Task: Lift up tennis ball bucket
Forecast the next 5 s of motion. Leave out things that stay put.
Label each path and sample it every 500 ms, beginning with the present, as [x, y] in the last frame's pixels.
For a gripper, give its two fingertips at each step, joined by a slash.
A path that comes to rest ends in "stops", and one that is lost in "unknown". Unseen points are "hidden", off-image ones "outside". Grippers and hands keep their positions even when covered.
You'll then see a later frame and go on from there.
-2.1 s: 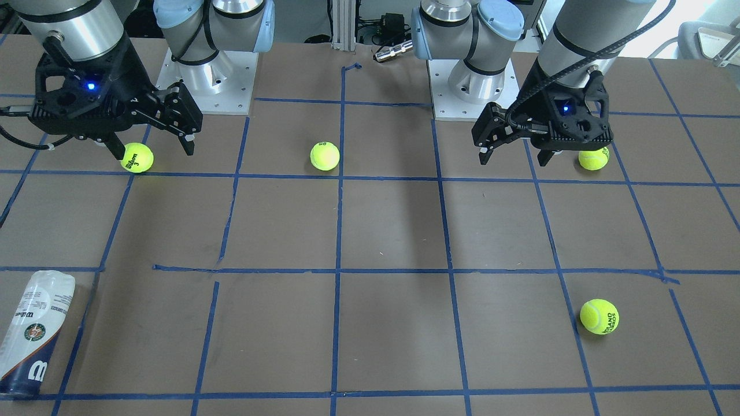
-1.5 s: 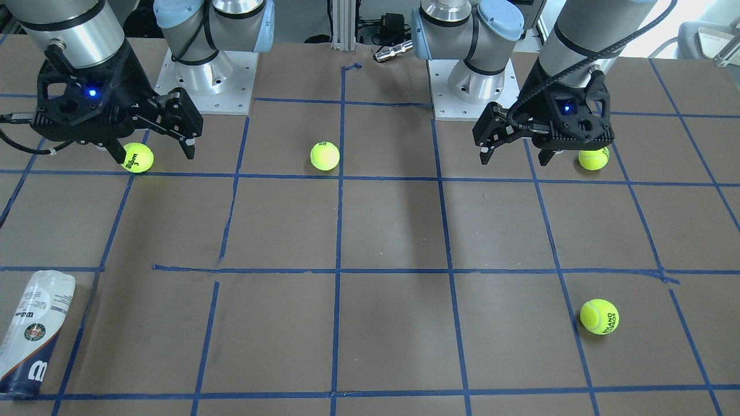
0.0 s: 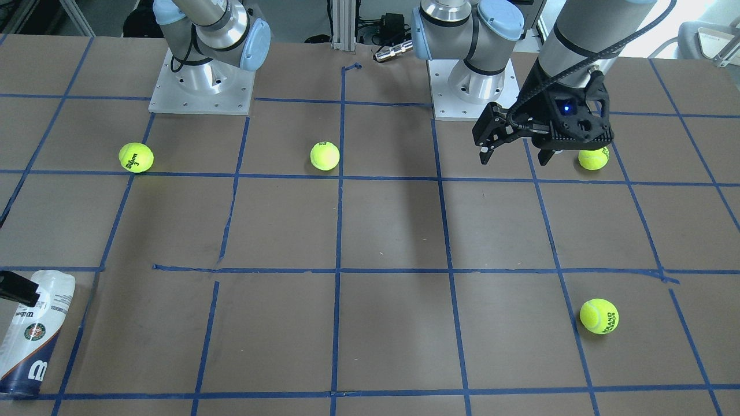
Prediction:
white and blue tennis ball can: [35, 334] [35, 334] [34, 334] [34, 334] [33, 335] [32, 336] [48, 336] [138, 331] [258, 325] [314, 306] [346, 297]
robot's left gripper: [537, 162]/[484, 162] [537, 163]/[484, 162] [535, 163]/[482, 163] [535, 164]/[482, 163] [535, 164]/[482, 163] [535, 164]/[482, 164] [534, 165]/[481, 164] [536, 166]/[483, 165] [545, 168]/[492, 168] [562, 169]/[510, 171] [575, 172]/[525, 176]
robot's right gripper: [32, 300]/outside [46, 329]/outside [58, 335]/[10, 334] [65, 332]/[19, 332] [65, 333]/[20, 333] [58, 335]/[24, 335] [70, 336]/[32, 339] [152, 321]/[112, 332] [268, 302]/[233, 322] [326, 291]/[305, 321] [363, 278]/[358, 310]

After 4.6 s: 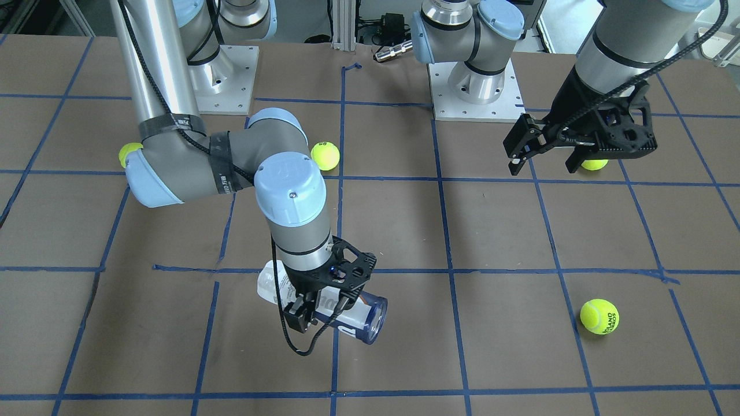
white and blue tennis ball can: [323, 303] [350, 296] [378, 289] [387, 288] [391, 291] [393, 291] [392, 276] [391, 262] [389, 246] [386, 230] [386, 232]
robot's left gripper: [566, 170]/[514, 172] [576, 172]/[525, 176] [575, 172]/[524, 177] [571, 176]/[521, 180] [571, 178]/[521, 182] [570, 178]/[521, 183] [562, 197]/[514, 200] [514, 245]/[473, 242] [472, 260]/[438, 256] [459, 254]/[427, 251] [448, 241]/[418, 239]
robot's right gripper: [331, 290]/[313, 320] [368, 275]/[365, 307] [380, 274]/[382, 305] [385, 275]/[387, 307] [389, 268]/[392, 306] [386, 261]/[385, 304] [327, 238]/[308, 288] [245, 192]/[202, 240] [213, 155]/[159, 195] [195, 124]/[131, 147] [188, 110]/[121, 117]

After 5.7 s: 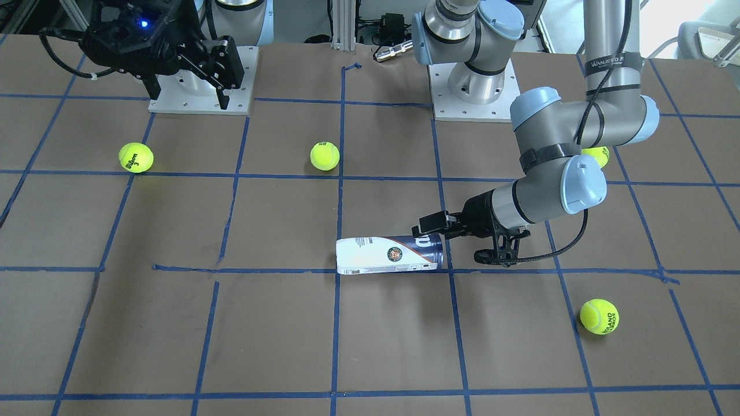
white and blue tennis ball can: [390, 254] [389, 253] [385, 253] [373, 256] [366, 256] stops
robot's left gripper: [443, 235]/[414, 234] [441, 241]/[412, 240] [435, 240]/[406, 241] [424, 242]/[406, 243] [420, 250]/[420, 250] [424, 252]/[420, 252] [432, 244]/[403, 248] [415, 238]/[384, 242] [411, 237]/[379, 241] [413, 242]/[381, 245] [413, 246]/[381, 250]
robot's right gripper: [222, 105]/[159, 96] [206, 114]/[144, 102] [191, 130]/[128, 120] [166, 140]/[102, 127] [167, 137]/[104, 124] [169, 137]/[106, 124] stops

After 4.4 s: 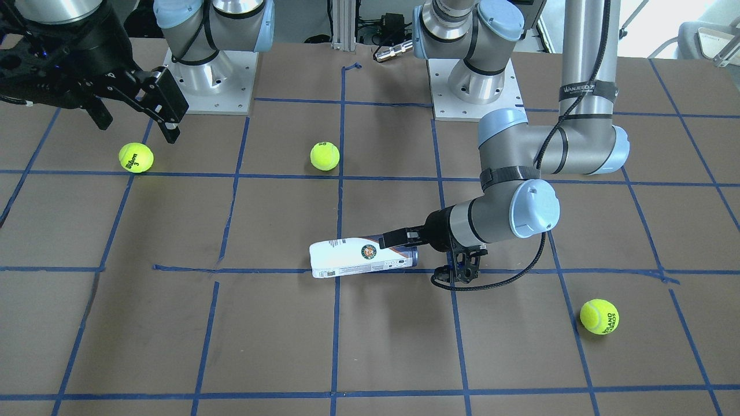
white and blue tennis ball can: [363, 255] [363, 255] [362, 255] [359, 253] [356, 251] [378, 258] [406, 266] [435, 274] [448, 290] [457, 308] [455, 315]
robot's left gripper: [413, 241]/[381, 244] [413, 246]/[381, 250] [410, 246]/[379, 250] [408, 245]/[377, 250] [394, 248]/[386, 250] [397, 255]/[392, 256] [415, 270]/[415, 270] [441, 276]/[441, 276] [458, 282]/[458, 282] [451, 302]/[451, 302] [433, 322]/[433, 322]

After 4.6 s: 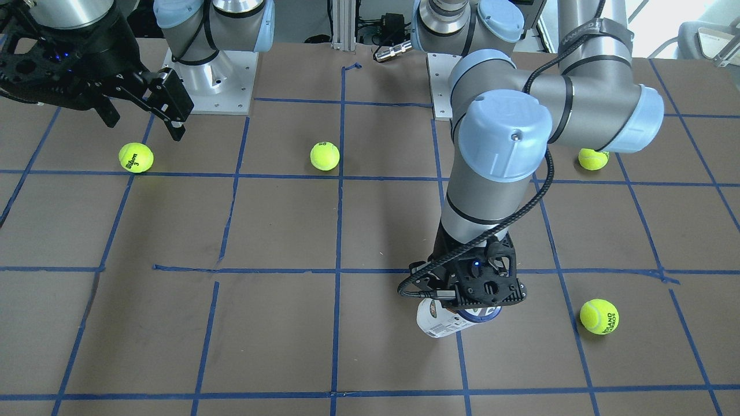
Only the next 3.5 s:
white and blue tennis ball can: [458, 311] [454, 315] [451, 320] [448, 324] stops
robot's left gripper: [448, 304]/[448, 304] [431, 324]/[431, 324] [429, 324]/[419, 324] [451, 307]/[396, 311] [473, 263]/[413, 267] [551, 216]/[491, 222] [565, 196]/[509, 200] [564, 186]/[510, 188]
robot's right gripper: [178, 136]/[118, 123] [179, 134]/[119, 122] [179, 134]/[119, 122] [180, 133]/[120, 121] [183, 130]/[122, 120] [197, 131]/[134, 123] stops

